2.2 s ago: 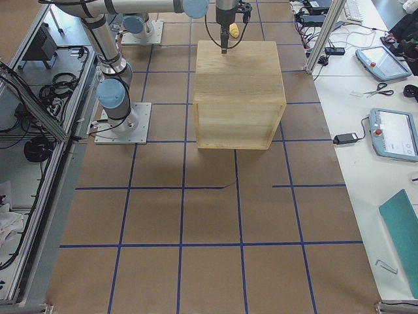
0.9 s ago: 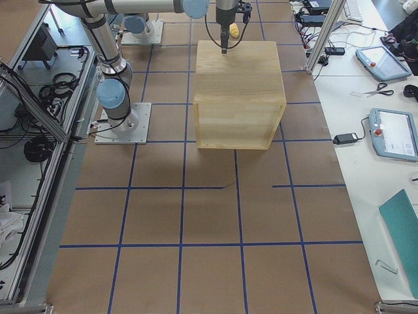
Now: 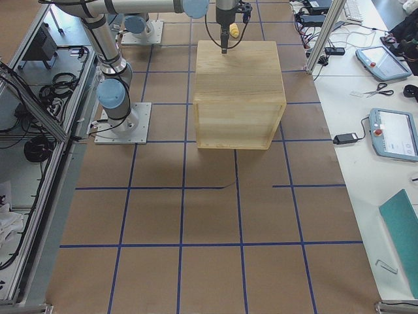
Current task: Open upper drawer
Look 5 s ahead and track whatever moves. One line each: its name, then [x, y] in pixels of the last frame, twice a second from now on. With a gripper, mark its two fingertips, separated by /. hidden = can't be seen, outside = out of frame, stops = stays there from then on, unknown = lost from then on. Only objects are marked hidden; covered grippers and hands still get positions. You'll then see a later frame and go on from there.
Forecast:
right gripper: outside outside outside outside [238, 16]/[243, 16] [237, 26]/[243, 26] [236, 36]/[242, 36] [235, 42]/[242, 42] [234, 44]/[240, 44] [233, 46]/[239, 46] [233, 48]/[239, 48]

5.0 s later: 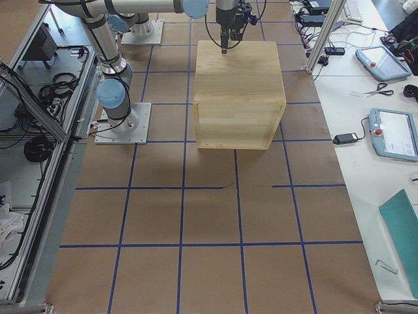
wooden upper drawer: hidden hidden hidden [237, 67] [237, 62] [236, 58] [236, 55] [236, 52] stops
right gripper: [233, 48]/[239, 48] [233, 46]/[240, 46] [233, 44]/[240, 44] [234, 42]/[241, 42] [236, 38]/[242, 38] [237, 35]/[243, 35] [237, 32]/[244, 32] [238, 30]/[244, 30] [238, 27]/[245, 27] [238, 24]/[245, 24] outside

